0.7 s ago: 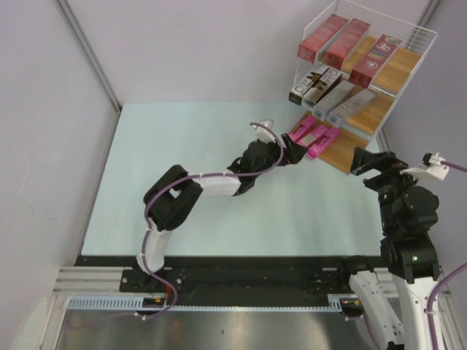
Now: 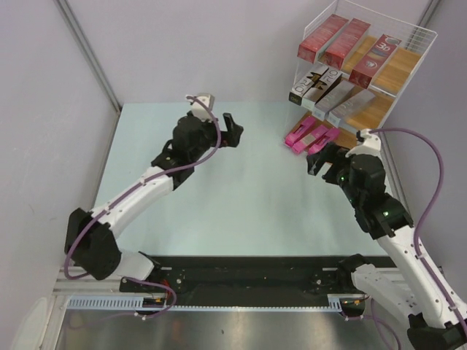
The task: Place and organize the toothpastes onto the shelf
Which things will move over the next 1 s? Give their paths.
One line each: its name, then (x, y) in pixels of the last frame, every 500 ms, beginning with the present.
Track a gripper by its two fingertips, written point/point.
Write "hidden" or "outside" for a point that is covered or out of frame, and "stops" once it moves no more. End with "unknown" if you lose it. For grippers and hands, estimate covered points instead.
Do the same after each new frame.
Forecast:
robot's left gripper: (219, 126)/(243, 128) (183, 168)/(206, 167) (183, 187)/(205, 184)
robot's right gripper: (310, 156)/(335, 162) (303, 184)/(328, 189) (303, 189)/(327, 194)

